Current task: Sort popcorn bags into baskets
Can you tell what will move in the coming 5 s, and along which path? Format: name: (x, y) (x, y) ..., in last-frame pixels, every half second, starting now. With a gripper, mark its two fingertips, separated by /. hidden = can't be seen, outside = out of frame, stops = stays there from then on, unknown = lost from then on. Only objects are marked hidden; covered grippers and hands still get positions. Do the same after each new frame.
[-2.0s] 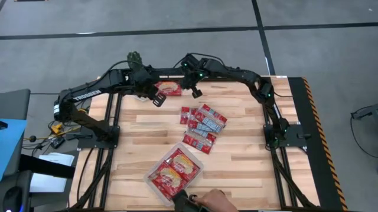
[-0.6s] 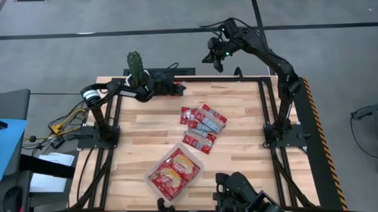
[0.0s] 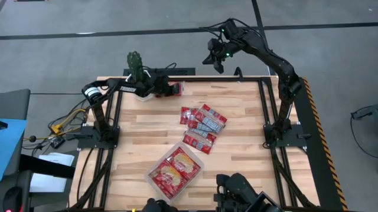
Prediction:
red popcorn bag with popcorn picture: (169, 89) (168, 89) (177, 105) (174, 109) (173, 111) (175, 111) (176, 110) (178, 109) (178, 109) (179, 109) (178, 118)
red and blue popcorn bag: (194, 117) (194, 117) (195, 121) (196, 124) stops
red and blue popcorn bag: (200, 140) (200, 140) (200, 141) (206, 149) (208, 153) stops
robot's left gripper: (178, 91)/(178, 91) (171, 92)/(171, 92) (179, 113)/(179, 113) (174, 104)/(174, 104) (153, 109)/(159, 110) (154, 111)/(160, 110) (163, 113)/(168, 112) (166, 112)/(170, 110) (167, 111)/(171, 109) (170, 111)/(171, 111) (172, 104)/(172, 104)
robot's right gripper: (203, 64)/(203, 63) (202, 66)/(202, 65) (202, 69)/(202, 69) (209, 82)/(209, 81) (208, 90)/(208, 90) (200, 95)/(201, 95) (200, 99)/(200, 99) (197, 109)/(197, 108) (190, 109)/(190, 109) (191, 110)/(191, 109) (197, 94)/(197, 94)

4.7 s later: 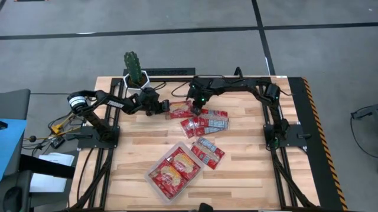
red popcorn bag with popcorn picture: (180, 110) (177, 124) (175, 138) (174, 155) (181, 160) stops
robot's left gripper: (171, 110)/(171, 110) (172, 103)/(172, 103) (167, 129)/(167, 129) (167, 150)/(167, 150) (173, 155)/(173, 155) (177, 150)/(178, 152) (174, 152)/(176, 154) (185, 122)/(188, 121) (191, 108)/(194, 107) (198, 109)/(201, 108) (195, 114)/(199, 113)
robot's right gripper: (192, 108)/(192, 107) (203, 85)/(204, 84) (214, 76)/(214, 76) (214, 78)/(214, 78) (214, 79)/(215, 78) (216, 80)/(216, 80) (219, 84)/(219, 83) (220, 97)/(221, 96) (227, 111)/(227, 111) (222, 115)/(222, 114) (219, 114)/(219, 114)

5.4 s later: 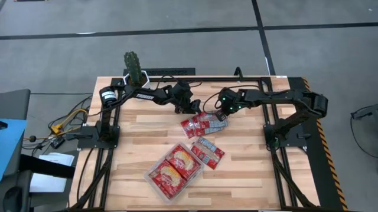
red and blue popcorn bag: (212, 119) (211, 119) (209, 121) (206, 124) (204, 126) (189, 146) (173, 167) (167, 178) stops
robot's left gripper: (197, 112)/(202, 112) (199, 113)/(203, 112) (199, 114)/(203, 113) (201, 115)/(202, 115) (199, 118)/(199, 118) (181, 142)/(181, 142) (169, 163)/(169, 163) (169, 168)/(169, 168) (169, 171)/(169, 172) (167, 168)/(168, 173) (163, 161)/(166, 167)
robot's right gripper: (221, 111)/(222, 111) (228, 117)/(229, 116) (219, 119)/(220, 119) (218, 116)/(218, 116) (229, 100)/(230, 100) (232, 98)/(233, 98) (230, 102)/(231, 102) stops

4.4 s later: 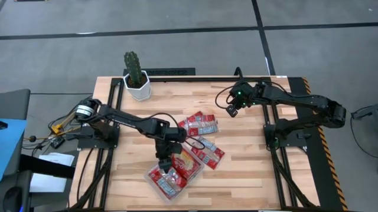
red and blue popcorn bag: (202, 125) (202, 125) (202, 125) (202, 125) (202, 125) (200, 125) (200, 125) (200, 126) (191, 147) (180, 158) (180, 160)
robot's left gripper: (167, 168)/(168, 173) (163, 162)/(166, 168) (181, 131)/(186, 135) (187, 119)/(194, 121) (188, 124)/(195, 124) (192, 123)/(199, 123) (194, 124)/(197, 124) (196, 123)/(196, 123) (186, 136)/(186, 136) (177, 150)/(177, 150) (178, 152)/(178, 152)
robot's right gripper: (230, 103)/(230, 102) (229, 102)/(230, 102) (228, 102)/(229, 102) (227, 108)/(228, 108) (224, 114)/(224, 114) (213, 121)/(213, 121) (212, 121)/(213, 120) (217, 108)/(218, 108) (228, 101)/(228, 101) stops

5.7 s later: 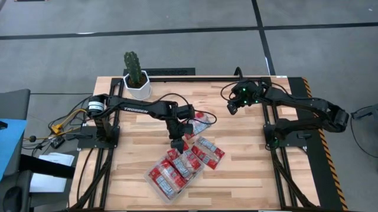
red and blue popcorn bag: (195, 125) (195, 125) (195, 125) (195, 125) (195, 125) (195, 126) (193, 128) (193, 128) (193, 124) (177, 139) (168, 165)
robot's left gripper: (183, 148)/(184, 153) (180, 147)/(182, 150) (179, 135)/(181, 140) (180, 123)/(185, 127) (180, 118)/(186, 121) (184, 124)/(189, 126) (188, 125)/(193, 126) (190, 123)/(192, 124) (193, 119)/(193, 119) (174, 129)/(174, 129) (168, 159)/(168, 159)
robot's right gripper: (227, 102)/(228, 102) (227, 102)/(228, 102) (227, 101)/(227, 101) (225, 106)/(226, 105) (221, 109)/(221, 109) (213, 117)/(213, 117) (202, 119)/(203, 118) (198, 115)/(199, 115) (206, 98)/(206, 98) (215, 92)/(216, 92) (214, 96)/(214, 96)

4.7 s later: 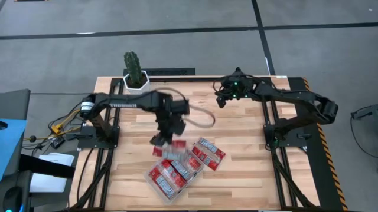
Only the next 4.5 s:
red and blue popcorn bag: (169, 151) (167, 174) (166, 175) stops
red and blue popcorn bag: (209, 154) (209, 154) (209, 154) (209, 154) (209, 154) (209, 154) (208, 153) (205, 151) (203, 148) (201, 145)
robot's left gripper: (172, 143)/(172, 143) (169, 166)/(169, 166) (168, 169)/(167, 170) (173, 166)/(169, 169) (192, 132)/(191, 137) (197, 124)/(199, 128) (199, 130)/(202, 134) (195, 136)/(198, 140) (190, 136)/(194, 140) (191, 138)/(195, 141)
robot's right gripper: (214, 94)/(215, 94) (214, 97)/(214, 97) (213, 99)/(214, 99) (213, 99)/(214, 99) (223, 109)/(223, 108) (228, 130)/(229, 130) (224, 154)/(224, 154) (217, 160)/(216, 159) (213, 152)/(213, 152) (209, 147)/(209, 146)

